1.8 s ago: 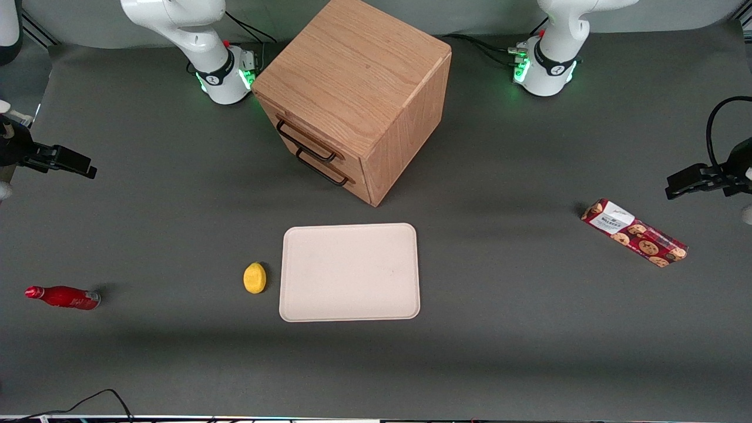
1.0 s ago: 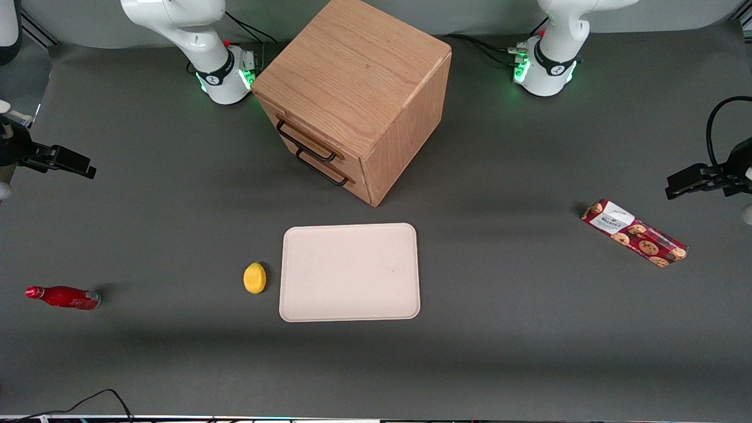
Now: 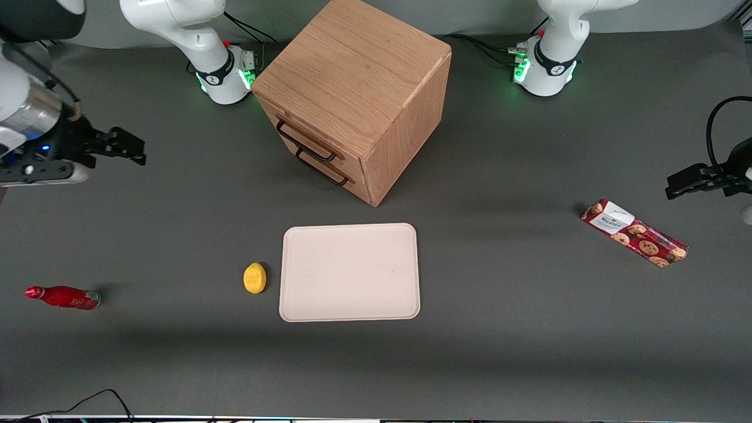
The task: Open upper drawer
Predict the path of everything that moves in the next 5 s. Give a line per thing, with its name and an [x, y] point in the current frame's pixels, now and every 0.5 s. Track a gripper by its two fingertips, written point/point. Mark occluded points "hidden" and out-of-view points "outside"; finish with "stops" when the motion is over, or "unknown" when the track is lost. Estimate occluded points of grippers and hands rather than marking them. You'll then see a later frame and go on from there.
gripper: [96, 164]/[142, 162] [163, 142]/[207, 128] [220, 119]/[261, 97] [225, 125]/[265, 102] [251, 132]/[282, 101] [262, 148]/[288, 117] [272, 158]/[294, 126] [281, 169]/[302, 138] [286, 170]/[306, 140] [290, 177]/[309, 146] [290, 183]/[309, 153]

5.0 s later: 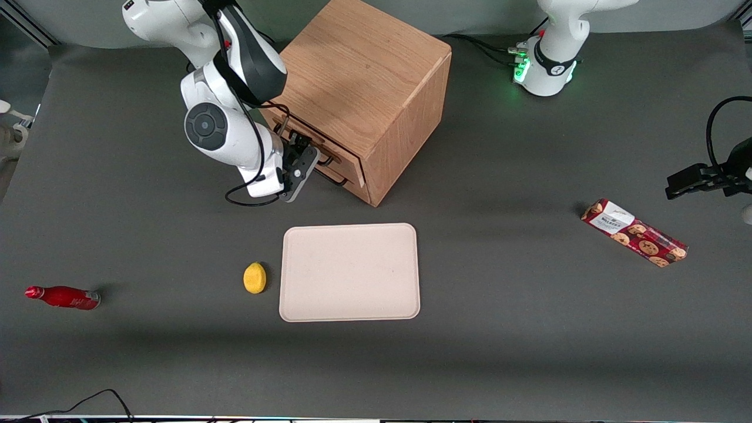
wooden upper drawer with black handle: [340, 103] [328, 118] [321, 127] [314, 135] [307, 144] [298, 156] [291, 165] [287, 170] [283, 175] stops
gripper: [290, 184]/[308, 154] [274, 197]/[293, 166] [267, 208]/[285, 177] [261, 219]/[278, 186] [251, 231]/[268, 199] [240, 243]/[257, 209] [233, 249]/[249, 216] [222, 260]/[238, 226] [218, 266]/[234, 231] [216, 268]/[233, 233] [192, 254]/[214, 221]

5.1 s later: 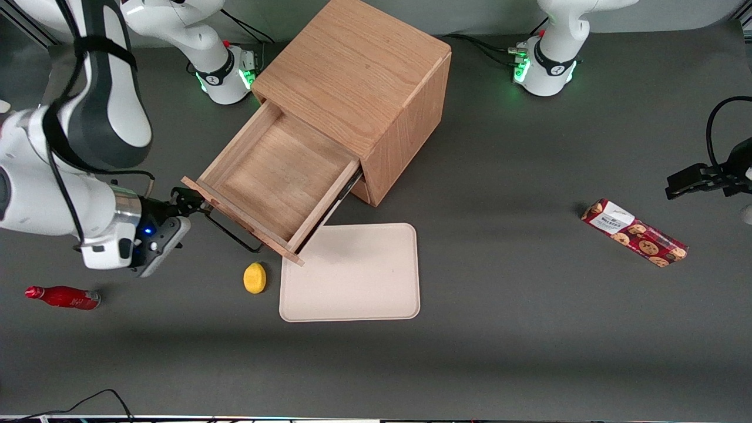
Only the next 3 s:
gripper: [181, 243]/[207, 212] [169, 206]/[213, 196] [129, 185]/[175, 183] [94, 162]/[137, 165] [64, 183]/[105, 190] [59, 194]/[101, 201] [69, 182]/[111, 189]

